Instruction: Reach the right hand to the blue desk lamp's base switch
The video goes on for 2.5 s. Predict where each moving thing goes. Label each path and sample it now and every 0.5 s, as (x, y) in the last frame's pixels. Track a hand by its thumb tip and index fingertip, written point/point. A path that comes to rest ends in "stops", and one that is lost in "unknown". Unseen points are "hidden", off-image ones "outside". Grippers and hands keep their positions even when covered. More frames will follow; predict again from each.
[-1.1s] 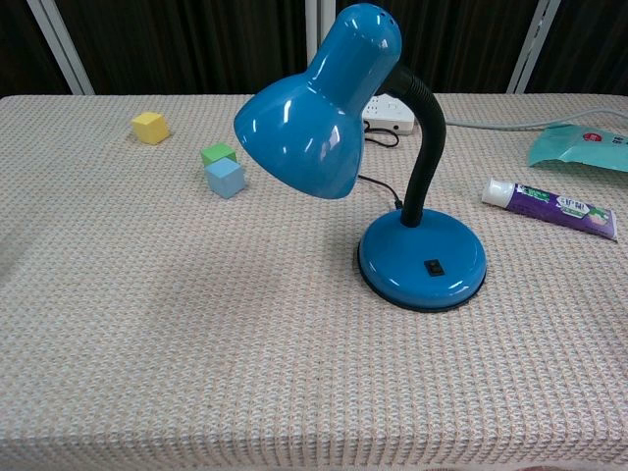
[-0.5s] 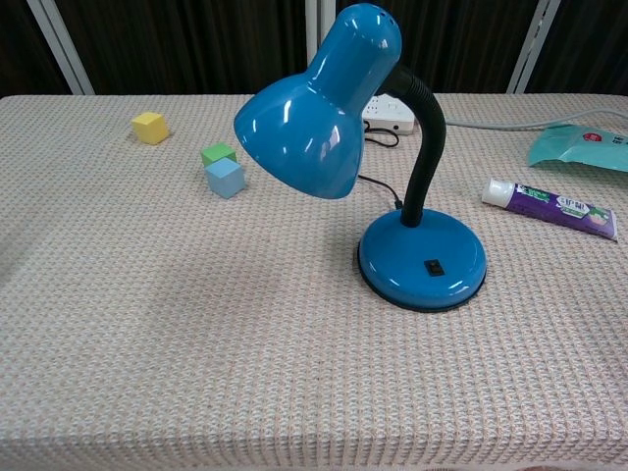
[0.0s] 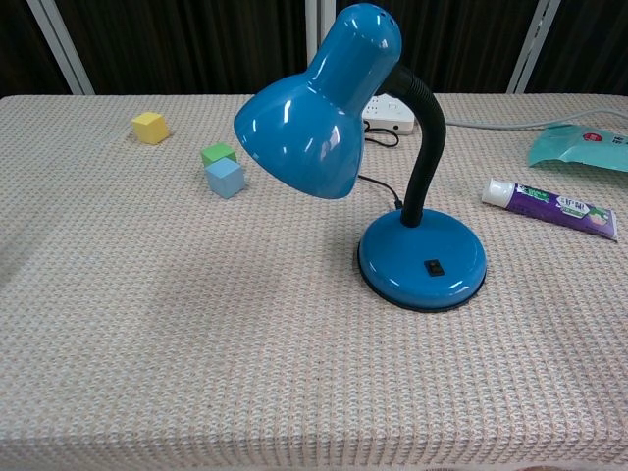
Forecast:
right five-fingered robot hand: outside (584, 256)/(544, 196) (564, 301)/(479, 254) (522, 298)/(446, 256) (509, 309)/(434, 264) (508, 310)/(432, 268)

